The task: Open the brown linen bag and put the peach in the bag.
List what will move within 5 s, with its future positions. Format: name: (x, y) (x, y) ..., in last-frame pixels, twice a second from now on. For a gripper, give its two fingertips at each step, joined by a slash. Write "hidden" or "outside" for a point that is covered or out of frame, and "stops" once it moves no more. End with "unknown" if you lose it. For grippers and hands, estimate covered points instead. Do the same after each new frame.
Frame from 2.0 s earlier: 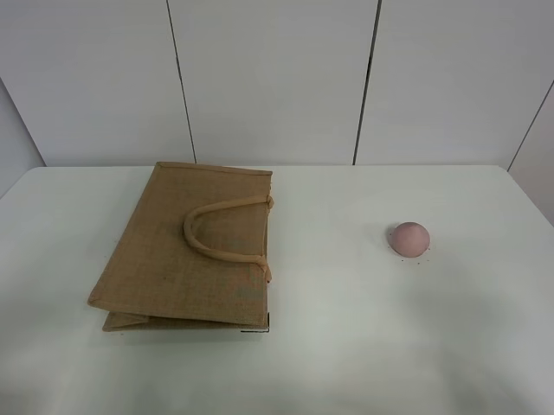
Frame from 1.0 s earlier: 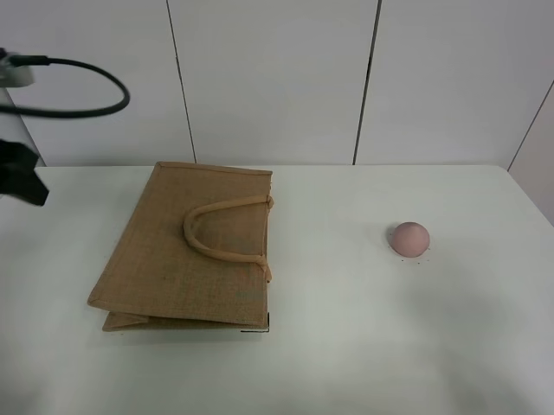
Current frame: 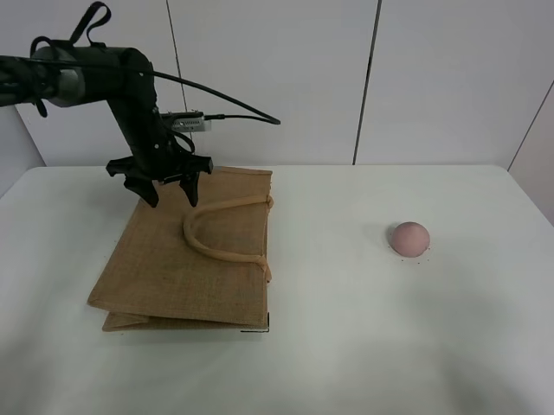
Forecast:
brown linen bag: (194, 246) (194, 246) (194, 248) (195, 249) (195, 248) (194, 243) (190, 230) (188, 222) stops
left gripper: (154, 207)/(194, 206) (168, 227)/(206, 226) (177, 241)/(209, 240) (185, 244)/(202, 244) (186, 226)/(195, 225) (178, 172)/(187, 172) (151, 101)/(163, 103) (134, 70)/(149, 73) stops
right gripper: outside outside outside outside outside outside outside outside (476, 235)/(547, 235) (406, 223)/(461, 219) (389, 246)/(437, 240)

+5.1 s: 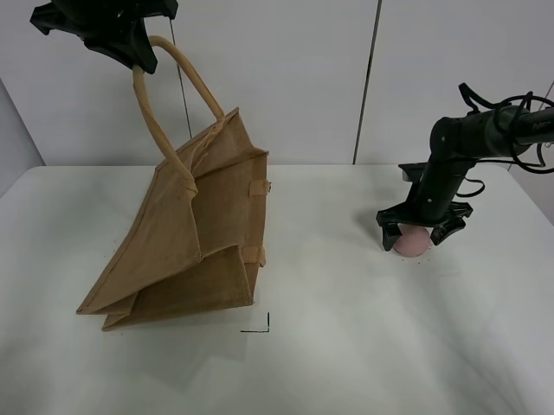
pink peach: (411, 239) (405, 212) (356, 144) (242, 159) (204, 199) (197, 216) (192, 231) stops
left gripper: (138, 71)/(153, 73) (137, 70)/(153, 73) (134, 66)/(150, 69) (127, 56)/(145, 59) stops
right gripper: (387, 251)/(435, 245) (394, 212)/(400, 218) (345, 142)/(351, 151) (227, 156)/(237, 167) (184, 200)/(199, 212) (182, 212)/(201, 216) (212, 216)/(249, 202) (306, 207)/(354, 190) (403, 188)/(455, 186) (431, 208)/(489, 208) (481, 272)/(528, 274)

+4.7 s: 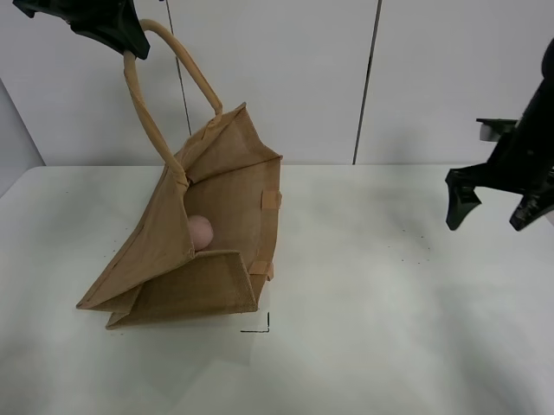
brown linen bag: (195, 225) (195, 225) (195, 225) (195, 225) (195, 225) (202, 236) (202, 249) stops
left gripper: (128, 56)/(145, 59) (128, 56)/(145, 59) (128, 56)/(145, 59) (128, 56)/(145, 59) (128, 56)/(145, 59) (152, 86)/(166, 89) (189, 171)/(207, 173) (178, 187)/(213, 191) (119, 177)/(158, 178) (55, 162)/(102, 158) outside
right gripper: (452, 230)/(516, 230) (504, 305)/(538, 308) (544, 361)/(552, 367) outside outside outside outside outside outside outside outside

